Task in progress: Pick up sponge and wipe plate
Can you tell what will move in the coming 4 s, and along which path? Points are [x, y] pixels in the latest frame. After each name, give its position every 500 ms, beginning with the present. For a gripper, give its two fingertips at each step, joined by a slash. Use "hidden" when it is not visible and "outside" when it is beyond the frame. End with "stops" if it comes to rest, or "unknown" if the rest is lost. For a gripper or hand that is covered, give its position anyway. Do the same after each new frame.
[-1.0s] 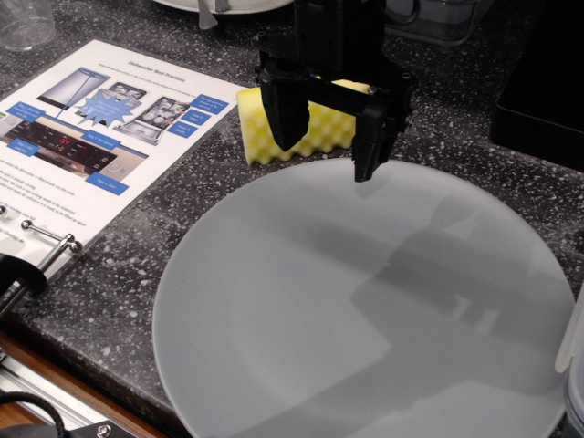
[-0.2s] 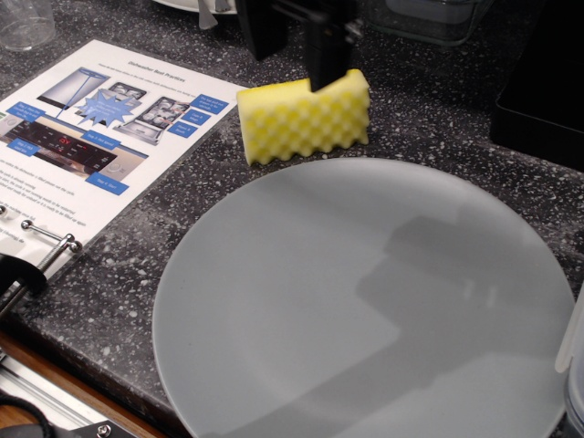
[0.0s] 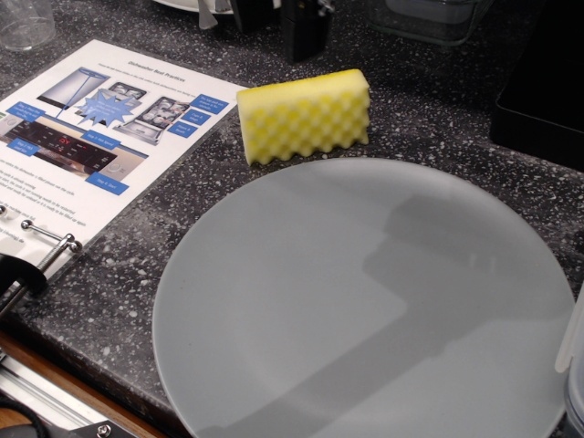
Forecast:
yellow sponge: [304, 117] [304, 117] [304, 117] [317, 107] [325, 116] [324, 151] [323, 187] [350, 245] [423, 335]
black robot gripper: [245, 32]/[295, 62] [254, 60]/[293, 96] [257, 94]/[291, 128] [274, 93]/[296, 118] [284, 108]/[298, 128] [281, 147]/[293, 168] [278, 186]/[289, 208] [299, 245]/[311, 270] [365, 330]/[379, 360]

